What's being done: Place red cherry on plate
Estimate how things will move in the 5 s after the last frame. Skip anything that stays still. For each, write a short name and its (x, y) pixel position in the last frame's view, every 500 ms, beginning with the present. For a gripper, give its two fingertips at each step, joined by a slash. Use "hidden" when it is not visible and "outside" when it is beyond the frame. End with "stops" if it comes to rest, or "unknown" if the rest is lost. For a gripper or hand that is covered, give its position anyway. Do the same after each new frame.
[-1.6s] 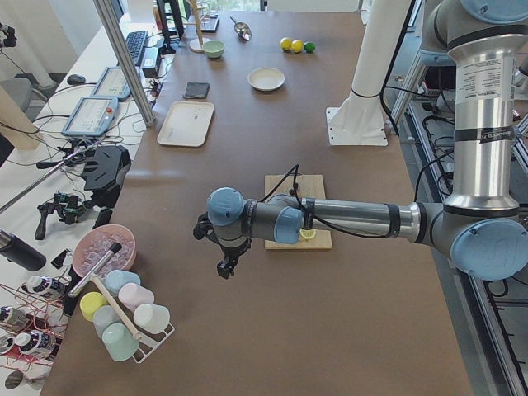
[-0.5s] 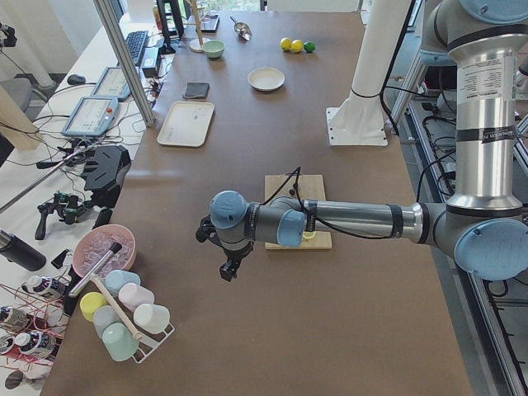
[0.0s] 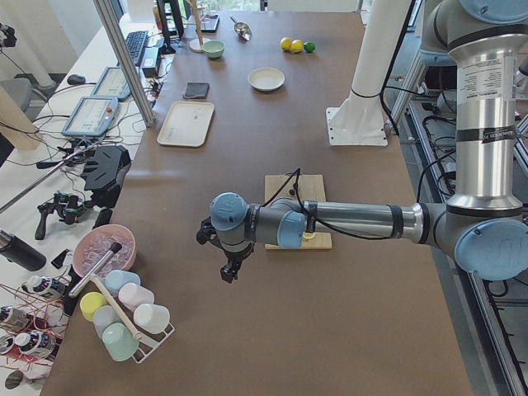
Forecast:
robot's left gripper: (234, 277)/(250, 252) (235, 278)/(250, 254) (233, 277)/(249, 253) (231, 276)/(247, 252) (230, 276)/(246, 252) (230, 278)/(245, 254) (228, 275)/(244, 251) (236, 239)/(248, 217) (247, 217)/(258, 197) (259, 202)/(269, 182) (272, 193)/(279, 174)
robot's right gripper: (266, 8)/(264, 3) (265, 8)/(263, 3) (265, 8)/(263, 3) (265, 8)/(263, 3) (264, 8)/(262, 2) (263, 8)/(261, 2) (259, 17)/(255, 12) (258, 40)/(255, 34) (263, 58)/(261, 52) (267, 69)/(265, 63) (266, 74)/(266, 70)

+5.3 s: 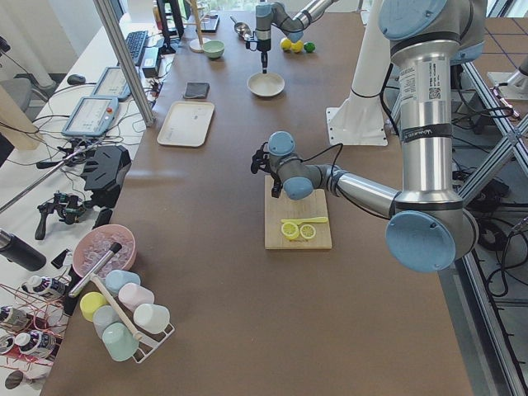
cream round plate: (266, 84) (269, 95) (273, 106) (276, 115) stops
robot's left gripper: (277, 195)/(283, 178) (286, 196)/(291, 181) (290, 196)/(294, 185) (292, 193)/(293, 190) (286, 173)/(287, 171) (281, 136)/(281, 134) (288, 119)/(288, 117) (287, 117)/(288, 115) (279, 123)/(281, 110) (253, 147)/(260, 131) (240, 194)/(252, 176)
robot's right gripper: (265, 74)/(265, 74) (265, 84)/(265, 84) (272, 96)/(272, 96) (278, 104)/(278, 104) (277, 102)/(277, 100) (265, 78)/(268, 75) (262, 60)/(265, 56) (264, 55)/(266, 50) (262, 49)/(263, 45) (257, 41)/(258, 36) (256, 30)/(255, 25)

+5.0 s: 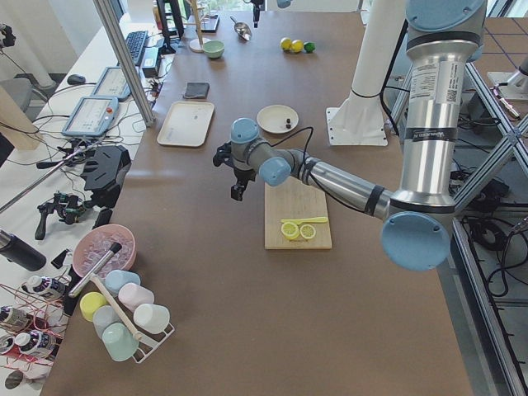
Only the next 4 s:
robot's left gripper: (240, 198)/(252, 181) (241, 233)/(255, 214) (242, 242)/(256, 222) (242, 245)/(256, 224) (245, 248)/(258, 227) stops
robot's right gripper: (256, 29)/(255, 24) (257, 19)/(255, 13) stops

